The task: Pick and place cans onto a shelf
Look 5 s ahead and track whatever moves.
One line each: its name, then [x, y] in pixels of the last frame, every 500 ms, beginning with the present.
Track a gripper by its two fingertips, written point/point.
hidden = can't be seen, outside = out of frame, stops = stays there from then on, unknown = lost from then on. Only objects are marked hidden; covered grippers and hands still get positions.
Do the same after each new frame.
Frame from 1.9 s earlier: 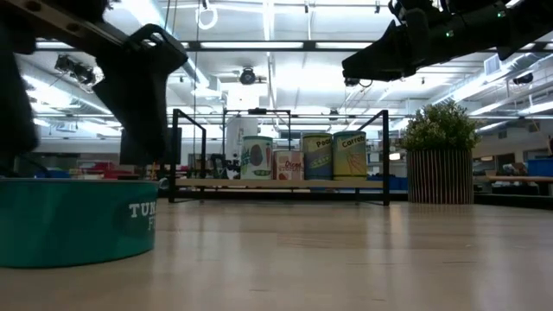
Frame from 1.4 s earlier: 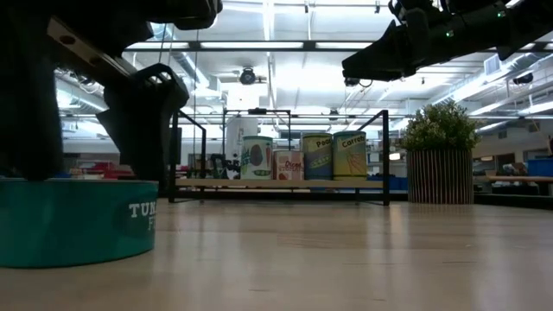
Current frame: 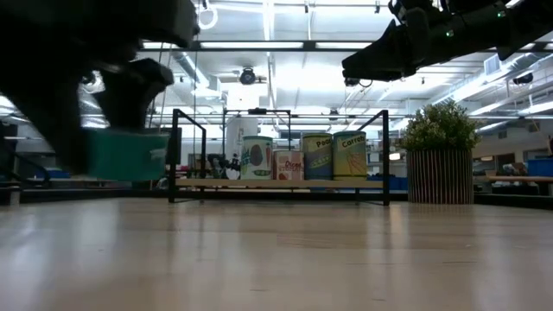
teal tuna can: [126, 155] [160, 154] [194, 153] [215, 154] [215, 160] [216, 165] [217, 168] stops
robot's left gripper: [136, 161]/[89, 168] [186, 152]/[165, 163] [211, 150]/[203, 156] [214, 157]/[218, 160] [210, 169]/[214, 173] [210, 169]/[213, 174] [210, 170]/[213, 174] [209, 170]/[213, 174] [210, 169]/[214, 174] [212, 169]/[217, 173] [213, 168]/[219, 173]

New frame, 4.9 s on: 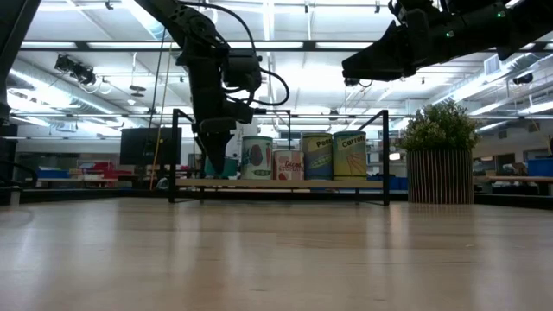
robot's left gripper: [214, 168]/[219, 173] [208, 169]/[213, 174] [211, 169]/[214, 173] [212, 168]/[216, 174] [213, 166]/[218, 174] [218, 150]/[225, 157] [213, 145]/[221, 151] [204, 141]/[203, 147] [210, 143]/[210, 152] [215, 152]/[214, 161] [210, 152]/[204, 168]
robot's right gripper: [342, 65]/[342, 73] [342, 65]/[342, 73] [342, 65]/[342, 73] [342, 65]/[342, 73] [342, 65]/[342, 73] [342, 65]/[342, 73] [342, 65]/[342, 73] [342, 62]/[342, 71] [336, 55]/[338, 66] [334, 36]/[337, 51] [334, 30]/[337, 50]

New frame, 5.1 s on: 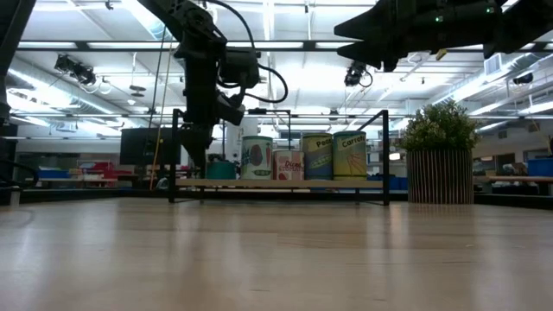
teal tuna can: [219, 170] [218, 170] [217, 170] [215, 170] [212, 171] [210, 171] [210, 171] [209, 171] [207, 171] [199, 170] [178, 182]
robot's left gripper: [207, 148]/[200, 166] [211, 160]/[210, 170] [221, 156]/[224, 167] [209, 152]/[210, 167] [217, 152]/[213, 167] [217, 156]/[219, 167] [219, 145]/[222, 162] [211, 149]/[213, 165] [211, 159]/[205, 169] [213, 152]/[201, 162] [207, 140]/[200, 149]

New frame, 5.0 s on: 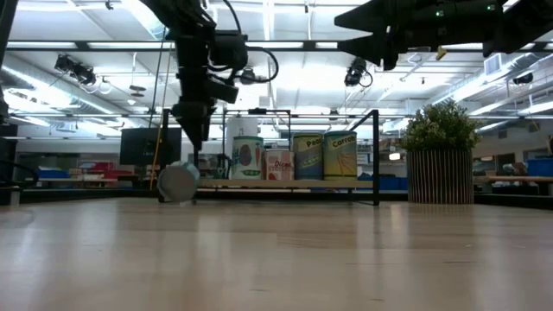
teal tuna can: [178, 182] [175, 185] [178, 185] [177, 186] [177, 186] [159, 185] [161, 186] [189, 184] [244, 166] [276, 155] [276, 155]
robot's left gripper: [207, 140]/[200, 149] [193, 145]/[181, 146] [179, 162]/[172, 164] [184, 170]/[173, 176] [184, 174]/[179, 176] [191, 154]/[190, 152] [185, 141]/[177, 135] [234, 125]/[169, 105] [255, 104]/[174, 65] [274, 88]/[154, 42] [299, 8]/outside
robot's right gripper: [335, 20]/[337, 44] [335, 26]/[337, 48] [335, 24]/[337, 48] [335, 23]/[337, 47] [335, 23]/[337, 46] [335, 27]/[337, 50] [336, 45]/[338, 63] [338, 66]/[336, 88] [371, 88]/[357, 114] [410, 108]/[368, 139] [478, 78]/[382, 129]

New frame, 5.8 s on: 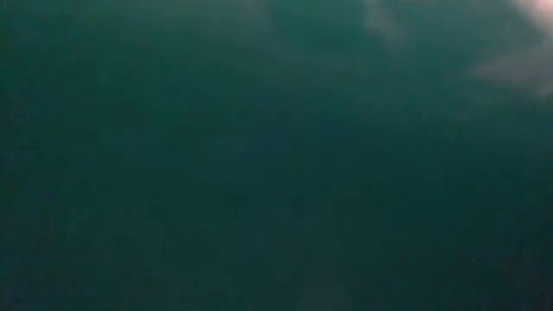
teal tuna can: [276, 155] [276, 155] [276, 155] [276, 155] [276, 155] [302, 161] [255, 171] [247, 152] [268, 108] [266, 79] [250, 72]
robot's left gripper: [93, 68]/[51, 54] [108, 53]/[96, 43] [118, 52]/[109, 44] [118, 52]/[109, 44] [118, 51]/[109, 43] [118, 51]/[109, 43] [123, 48]/[115, 39] [140, 118]/[123, 116] [149, 90]/[113, 95] [184, 32]/[152, 44] [212, 37]/[188, 86]
robot's right gripper: outside outside outside outside/[189, 67] outside/[221, 58] [489, 103]/[241, 128] [331, 142]/[244, 148] [280, 137]/[259, 148] [287, 117]/[276, 139] [284, 79]/[282, 110] [270, 82]/[277, 112]

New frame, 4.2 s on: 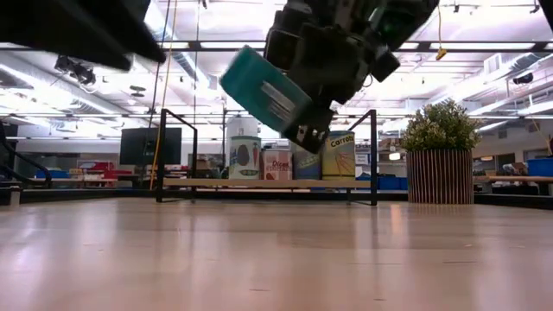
teal tuna can: [266, 90] [266, 73] [239, 72] [232, 72] [228, 67] [227, 71] [221, 95] [214, 124] [210, 144] [209, 150] [208, 155]
robot's left gripper: [163, 60]/[132, 66] [194, 40]/[159, 77] [213, 41]/[192, 88] [227, 37]/[206, 89] [228, 48]/[215, 77] [228, 51]/[215, 80] [188, 112]/[176, 134] [192, 131]/[184, 148] [209, 135]/[205, 149] [197, 126]/[197, 141] [208, 142]/[209, 157]
robot's right gripper: [285, 91]/[278, 118] [284, 76]/[285, 108] [257, 75]/[264, 104] [250, 75]/[258, 102] [245, 68]/[252, 96] [245, 42]/[250, 89] outside/[268, 36] outside outside outside outside

